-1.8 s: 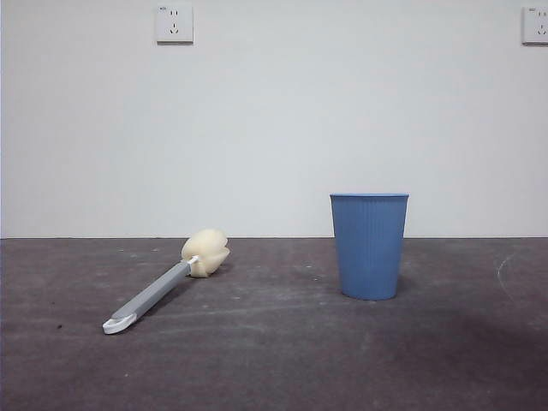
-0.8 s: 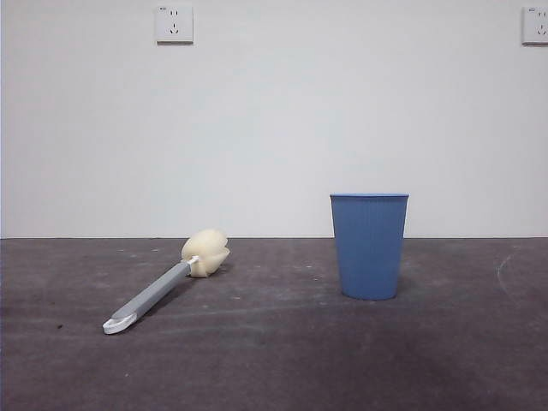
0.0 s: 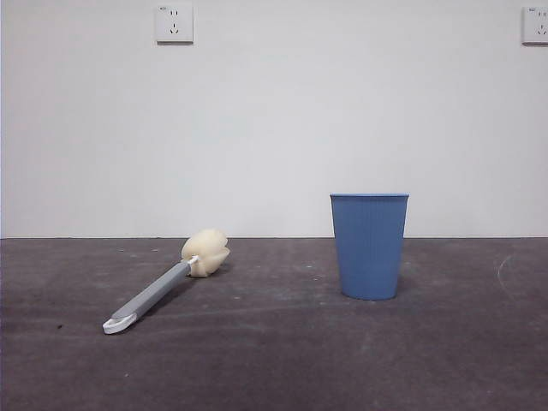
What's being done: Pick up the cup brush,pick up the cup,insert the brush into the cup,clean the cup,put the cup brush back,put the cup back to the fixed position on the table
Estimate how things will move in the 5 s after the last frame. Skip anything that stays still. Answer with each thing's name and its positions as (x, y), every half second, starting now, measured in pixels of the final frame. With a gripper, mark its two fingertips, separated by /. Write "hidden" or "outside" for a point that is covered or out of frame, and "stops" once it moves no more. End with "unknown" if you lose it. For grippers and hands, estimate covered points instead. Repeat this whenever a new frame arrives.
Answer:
cup brush with grey handle and cream sponge head: (171, 278) (171, 278) (171, 278) (171, 278) (171, 278) (173, 278) (179, 277) (183, 231) (168, 132) (127, 66) (127, 67)
left gripper: outside outside outside (82, 182)/(166, 166) (86, 265)/(176, 266) (105, 312)/(170, 323) (123, 313)/(149, 322) (116, 264)/(138, 272) (93, 159)/(115, 165) (34, 91)/(52, 96) (32, 91)/(49, 97)
right gripper: outside outside outside outside outside outside outside outside outside (403, 206)/(473, 239) (358, 250)/(424, 267)

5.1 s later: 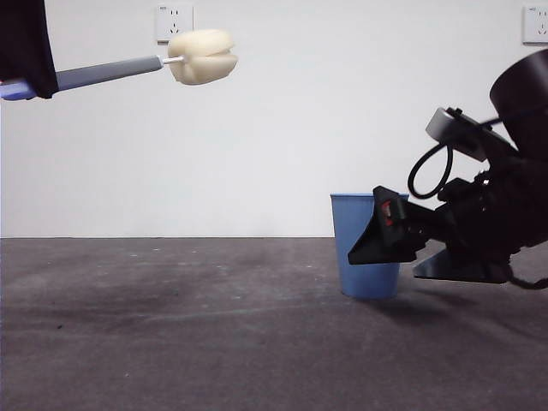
cup brush with grey handle and cream sponge head: (127, 68) (127, 68) (127, 69) (137, 79) (164, 126) (206, 159) (242, 183) (248, 191) (245, 181) (220, 179) (141, 144)
blue ribbed plastic cup: (369, 245) (369, 245) (374, 239) (391, 190) (422, 180) (421, 178) (389, 171) (375, 168) (377, 168) (372, 166) (373, 164)
left gripper: (32, 92)/(49, 97) (32, 92)/(49, 97) (31, 92)/(48, 97) (18, 100)/(31, 107) (3, 140)/(12, 149) (32, 171)/(39, 183) (92, 197)/(104, 212) (100, 205)/(115, 222) (95, 187)/(109, 204) (59, 184)/(72, 201) outside
right gripper: (349, 259)/(414, 272) (330, 258)/(389, 269) (338, 250)/(373, 256) (360, 215)/(394, 213) (418, 223)/(439, 210) (438, 228)/(433, 211) (417, 224)/(403, 206) (409, 222)/(391, 203) (410, 222)/(392, 203) (404, 222)/(387, 202) (394, 220)/(390, 201)

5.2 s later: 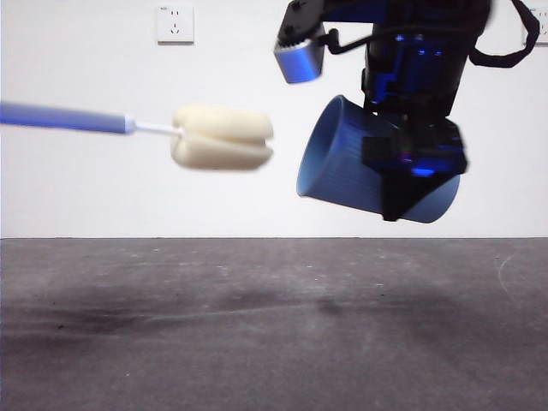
cup brush with grey handle and cream sponge head: (103, 122) (136, 167) (156, 255) (155, 278) stops
blue ribbed plastic cup: (375, 164) (389, 33) (422, 0) (442, 0) (420, 0) (366, 69) (349, 169) (360, 231) (364, 245) stops
left gripper: outside (79, 218)/(101, 223) (97, 294)/(120, 300) (99, 317)/(136, 320) (99, 272)/(158, 264) (54, 131)/(112, 108) (10, 62)/(57, 30) (2, 62)/(33, 30) (0, 64)/(26, 32) (0, 64)/(25, 33) (0, 61)/(28, 29)
right gripper: (390, 219)/(394, 200) outside outside outside outside (306, 161)/(355, 158) (313, 195)/(362, 192) (326, 249)/(373, 248) (327, 289)/(394, 284) (342, 276)/(421, 274) (419, 126)/(506, 160)

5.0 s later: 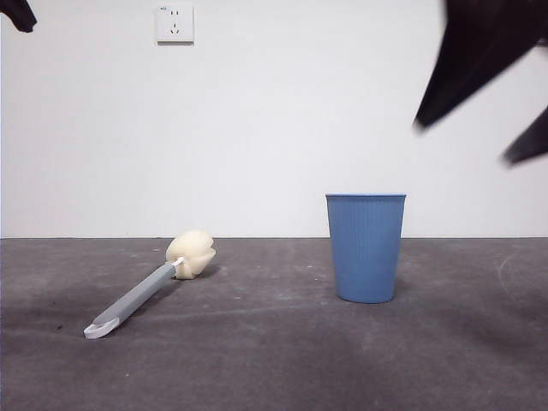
left gripper: (0, 62)/(28, 30) (0, 45)/(30, 15) (0, 73)/(7, 42) (0, 73)/(5, 43) outside outside outside outside outside outside outside
right gripper: (419, 126)/(506, 160) outside (531, 17)/(546, 47) (531, 17)/(546, 47) (531, 17)/(546, 47) (531, 17)/(546, 47) (531, 17)/(546, 47) (531, 17)/(546, 47) (531, 17)/(546, 47) outside outside

